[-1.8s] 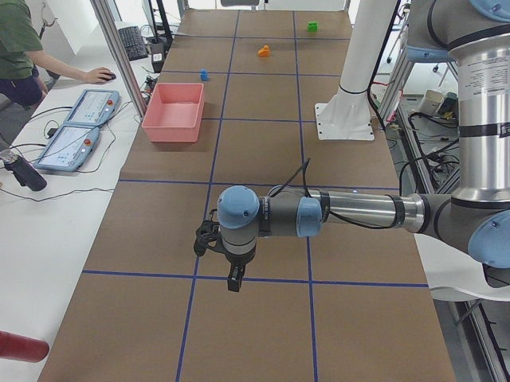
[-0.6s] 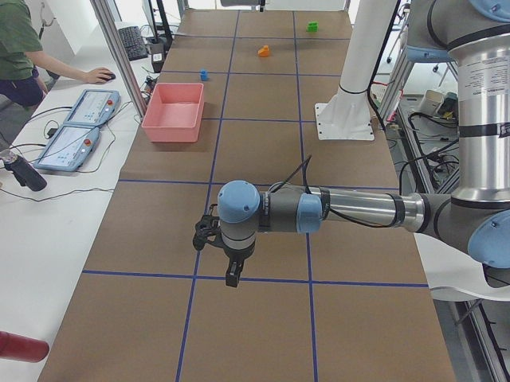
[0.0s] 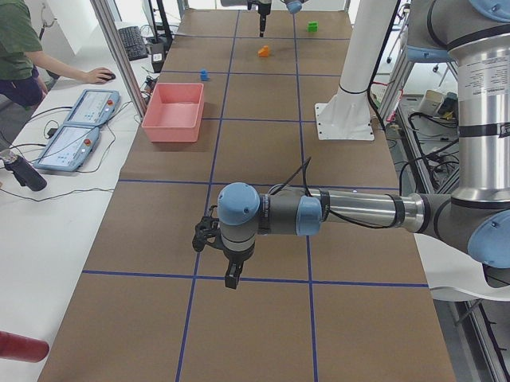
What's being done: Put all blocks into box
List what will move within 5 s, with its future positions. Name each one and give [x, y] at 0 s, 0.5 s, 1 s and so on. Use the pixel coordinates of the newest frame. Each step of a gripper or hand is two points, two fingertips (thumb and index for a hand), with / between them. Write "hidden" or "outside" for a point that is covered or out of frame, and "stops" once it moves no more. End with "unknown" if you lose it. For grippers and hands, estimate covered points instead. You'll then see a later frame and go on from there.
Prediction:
orange block: [264, 52] [264, 52] [264, 52] [263, 53] [261, 53] [247, 54] [223, 59] [197, 67] [180, 76] [184, 93] [188, 110]
robot's right gripper: [263, 37]/[263, 31] [264, 49]/[264, 42] [266, 53]/[265, 46] [266, 54]/[266, 50] [264, 53]/[264, 50] [252, 53]/[251, 51] [223, 61]/[223, 58] [192, 68]/[194, 65] [180, 77]/[182, 73] [183, 86]/[185, 81] [181, 86]/[186, 77]

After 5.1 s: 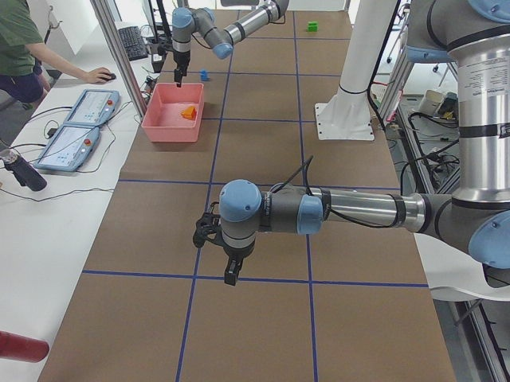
purple block: hidden hidden hidden [249, 213] [249, 213] [249, 213] [250, 211] [238, 187] [223, 156] [207, 131] [187, 119]
hand on the right: [106, 75]/[112, 76] [106, 75]/[112, 76] [106, 75]/[112, 76] [110, 69]/[117, 71] [119, 58]/[127, 60] [128, 46]/[137, 49] [110, 46]/[116, 50] [113, 41]/[119, 45] [122, 35]/[130, 39] [126, 36]/[135, 38] [116, 55]/[124, 57]
robot's left gripper: [233, 278]/[242, 250] [216, 262]/[228, 235] [214, 233]/[228, 211] [229, 212]/[244, 195] [240, 214]/[255, 200] [248, 222]/[261, 208] [253, 219]/[259, 212] [251, 202]/[254, 196] [236, 168]/[238, 161] [213, 132]/[215, 126] [187, 114]/[188, 108]
robot's right gripper: [180, 86]/[185, 75] [181, 69]/[187, 60] [206, 47]/[209, 39] [237, 22]/[237, 14] [263, 16]/[262, 8] [267, 17]/[267, 10] [267, 17]/[267, 10] [265, 17]/[265, 10] [256, 20]/[255, 13] [247, 23]/[246, 16] [241, 26]/[240, 18]

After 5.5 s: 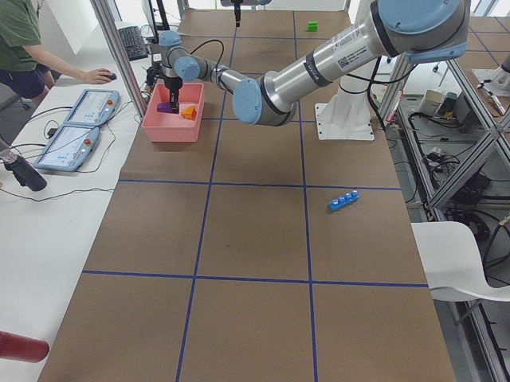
purple block: [167, 108] [173, 115] [179, 121] [182, 125] stops
small blue block: hidden hidden hidden hidden hidden [204, 75] [204, 75] [204, 75] [201, 74] [194, 71] [190, 68]
reacher stick with green handle: [37, 24] [38, 25] [39, 27] [40, 28] hidden hidden hidden hidden [49, 35] [41, 33] [36, 33]
hand on the right: [106, 74]/[112, 75] [106, 74]/[112, 75] [106, 74]/[112, 75] [110, 66]/[117, 67] [118, 50]/[126, 51] [127, 33]/[136, 35] [99, 44]/[106, 48] [68, 57]/[73, 62] [47, 59]/[50, 65] [40, 44]/[44, 50] [33, 34]/[37, 40]
robot's left gripper: [176, 112]/[176, 107] [178, 115]/[179, 110] [179, 113]/[183, 101] [182, 117]/[188, 105] [184, 146]/[195, 133] [188, 155]/[199, 142] stops
robot's right gripper: [240, 27]/[239, 20] [240, 27]/[239, 20] [239, 29]/[238, 21] [229, 37]/[229, 30] [214, 54]/[215, 46] [202, 71]/[205, 63] [202, 77]/[205, 70] [204, 77]/[206, 73] [204, 77]/[205, 74] [200, 74]/[201, 70] [184, 68]/[187, 66]

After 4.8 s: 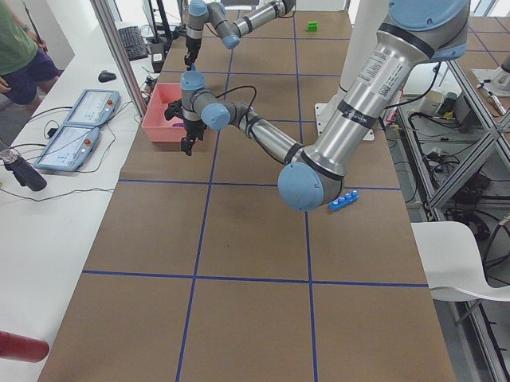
small blue block: [190, 68] hidden hidden hidden hidden [182, 104] stops
long blue block: [343, 201] [343, 201] [343, 201] [343, 201] [343, 201] [343, 201] [343, 201] [343, 201] [343, 201] [341, 198] [334, 189]
reacher stick with green handle: [37, 32] [34, 36] [32, 39] [31, 40] [34, 36] [36, 32] [36, 38] [36, 45] [30, 50] [18, 49] [12, 37]
hand on the right: [37, 36]/[41, 41] [28, 31]/[32, 37] [20, 27]/[24, 33] [21, 27]/[25, 33] [32, 32]/[37, 37] [43, 36]/[49, 42] [46, 36]/[51, 41] [48, 35]/[54, 40] [42, 23]/[47, 28] [28, 3]/[33, 8] outside
robot's left gripper: [189, 155]/[200, 141] [189, 154]/[200, 140] [189, 154]/[200, 140] [194, 154]/[203, 139] [219, 173]/[225, 156] [262, 188]/[262, 170] [306, 196]/[304, 179] [336, 198]/[332, 183] [343, 208]/[339, 193] [344, 209]/[341, 195] [346, 199]/[345, 193]
robot's right gripper: [191, 70]/[194, 67] [174, 68]/[179, 66] [171, 79]/[177, 76] [177, 74]/[186, 65] [194, 54]/[200, 46] [219, 37]/[223, 28] [231, 32]/[233, 24] stops

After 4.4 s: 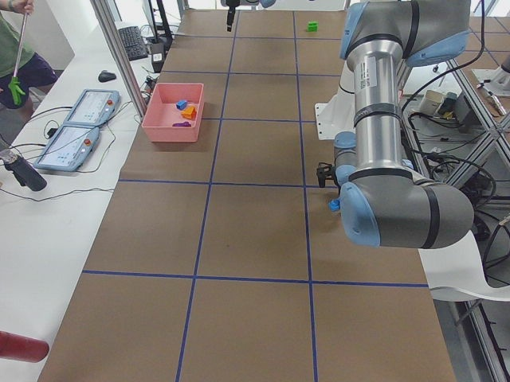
long blue block: [343, 201] [336, 192] [328, 182] [314, 170] [269, 143] [225, 116] [196, 101] [177, 94] [182, 115] stops
reacher stick with green handle: [20, 52] [14, 40] [7, 29] [2, 20] [2, 20] [2, 20] [15, 26] [36, 35] [8, 63] [3, 40] [3, 12]
hand on the right: [28, 3]/[33, 8] outside outside outside outside outside outside [14, 42]/[20, 48] [4, 39]/[7, 45] outside outside
robot's left gripper: [344, 209]/[341, 195] [345, 202]/[344, 195] [346, 194]/[345, 188] [318, 176]/[316, 170] [275, 147]/[274, 141] [227, 120]/[227, 115] [193, 102]/[193, 97] [179, 99]/[179, 95] [180, 105]/[180, 101] [183, 106]/[184, 94] [183, 110]/[187, 98]

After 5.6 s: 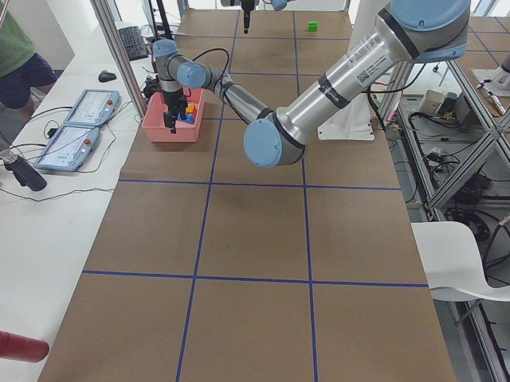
reacher stick with green handle: [3, 12] [3, 11] [3, 11] [3, 10] [3, 10] [3, 10] [3, 46] [4, 74] [9, 66] [14, 60] [14, 60]
robot's left gripper: [171, 143]/[182, 129] [162, 193]/[177, 174] [182, 232]/[196, 210] [187, 238]/[201, 216] [190, 238]/[204, 216] [195, 238]/[209, 216] [198, 237]/[212, 215] stops
robot's right gripper: [250, 31]/[250, 23] [262, 19]/[261, 12] [278, 15]/[276, 8] [295, 17]/[293, 10] [306, 21]/[303, 14] [312, 23]/[309, 17] [315, 25]/[311, 18] [315, 26]/[311, 20] [315, 29]/[312, 22] [316, 30]/[313, 25] [314, 30]/[312, 28]

